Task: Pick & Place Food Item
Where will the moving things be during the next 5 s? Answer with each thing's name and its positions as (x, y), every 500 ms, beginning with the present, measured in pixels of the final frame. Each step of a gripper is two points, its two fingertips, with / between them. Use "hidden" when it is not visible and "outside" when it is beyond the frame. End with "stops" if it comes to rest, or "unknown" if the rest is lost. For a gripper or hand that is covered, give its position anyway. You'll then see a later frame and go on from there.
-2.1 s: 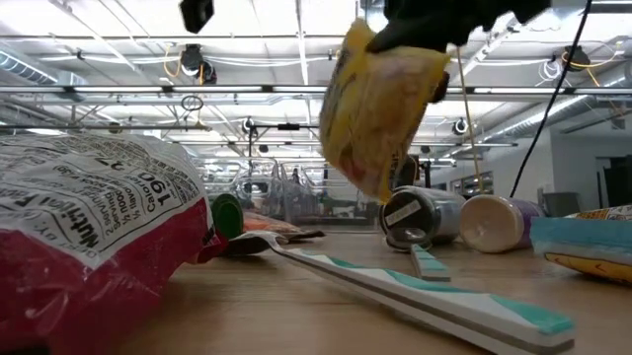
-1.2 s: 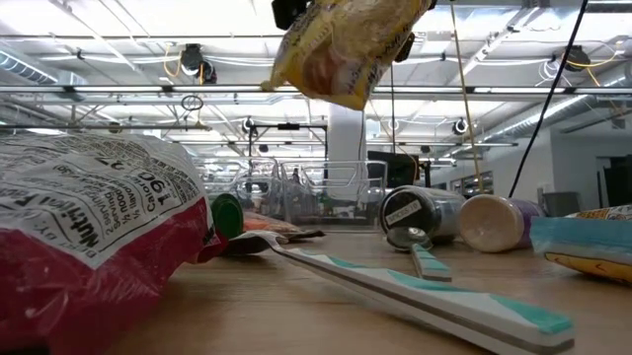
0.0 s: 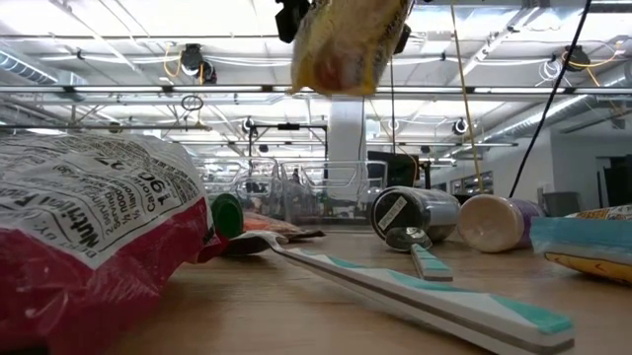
yellow ramen noodle packet: (350, 32) (345, 33) (343, 25) (342, 17) (342, 19) (340, 19) (338, 23) (334, 41) (338, 39) (341, 40) (348, 42)
robot's right gripper: outside outside outside/(340, 4) outside/(345, 10) outside/(346, 4) outside outside outside/(345, 5) outside/(346, 5) (348, 3)/(348, 3) (348, 10)/(348, 10)

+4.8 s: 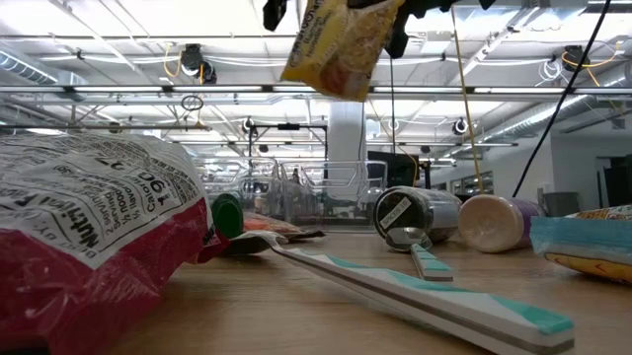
yellow ramen noodle packet: (343, 40) (356, 45) (353, 58) (338, 94) (342, 134) (341, 159) (340, 175) (341, 185) (342, 192) stops
robot's right gripper: (349, 5)/(349, 5) (361, 19)/(361, 19) (351, 28)/(351, 28) (335, 73)/(335, 73) (339, 112)/(339, 112) (339, 135)/(339, 135) (335, 150)/(335, 150) (340, 168)/(340, 168) stops

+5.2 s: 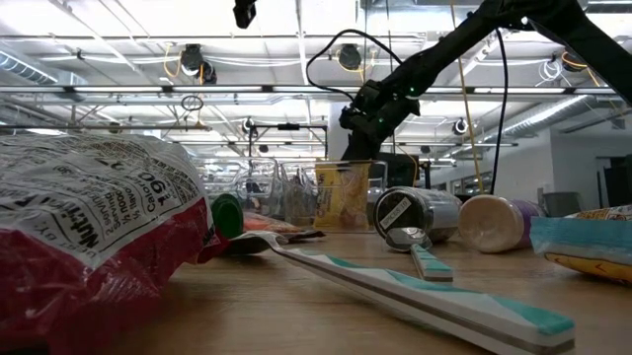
robot's left gripper: outside outside outside outside (203, 18)/outside (184, 60)/(185, 35) (142, 97)/(137, 70) (71, 145)/(68, 121) (43, 213)/(55, 195) (39, 235)/(50, 220) (44, 236)/(48, 232)
robot's right gripper: (339, 167)/(339, 168) (340, 169)/(342, 172) (337, 143)/(339, 145) (340, 70)/(343, 76) (321, 45)/(321, 57) (291, 8)/(292, 26) outside outside outside outside/(278, 1) outside/(278, 4)

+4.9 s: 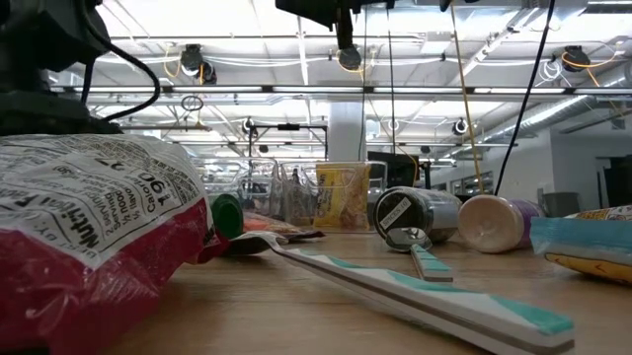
iridescent metal spoon: hidden hidden hidden (207, 56) (271, 47) (296, 28) (298, 29) (299, 28) (296, 18) (292, 9) (290, 3)
robot's left gripper: (33, 243)/(40, 236) (81, 212)/(82, 211) (92, 140)/(92, 139) (183, 31)/(183, 31) (251, 25)/(251, 25) (267, 8)/(267, 7) (270, 7)/(270, 4) (277, 14)/(278, 5) outside outside outside
robot's right gripper: outside/(278, 3) outside/(279, 7) outside/(280, 11) outside/(277, 3) outside/(279, 13) (276, 0)/(280, 18) (278, 9)/(278, 10) (278, 11)/(278, 11) (281, 3)/(281, 3) outside outside

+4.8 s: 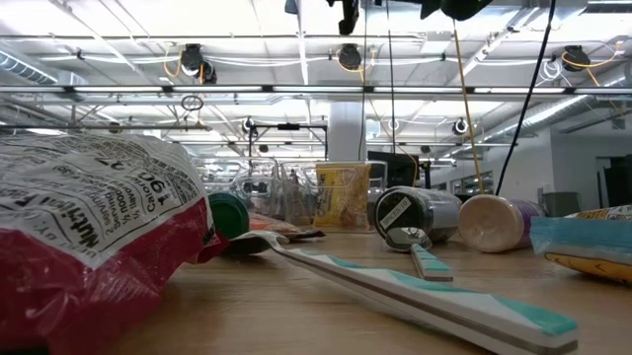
iridescent metal spoon: (290, 3) (290, 4) (290, 4) (288, 5) (282, 7) hidden (238, 22) (259, 97) (256, 147) (248, 177) (248, 188)
robot's left gripper: outside outside outside outside outside outside (242, 35)/(242, 34) (258, 105)/(258, 105) (250, 154)/(251, 153) (235, 178)/(236, 178) (236, 183)/(236, 183)
robot's right gripper: outside outside outside outside outside outside (353, 8)/(359, 20) (386, 42)/(390, 54) (405, 50)/(408, 63) stops

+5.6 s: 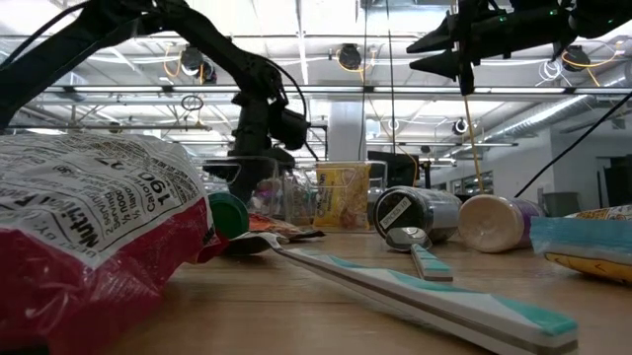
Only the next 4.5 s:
iridescent metal spoon: (248, 201) (248, 210) stops
robot's left gripper: (233, 204)/(234, 204) (235, 212)/(236, 212) (234, 212)/(237, 212) (234, 202)/(238, 202) (254, 122)/(257, 121) (232, 14)/(234, 11) outside (199, 27)/(200, 22) (228, 31)/(227, 26) outside
robot's right gripper: (407, 51)/(409, 64) (407, 54)/(410, 67) (407, 54)/(410, 67) (407, 54)/(410, 67) (407, 54)/(410, 67) (407, 54)/(410, 67) (403, 61)/(406, 75) (396, 73)/(400, 87) (369, 65)/(371, 81) (352, 17)/(350, 37)

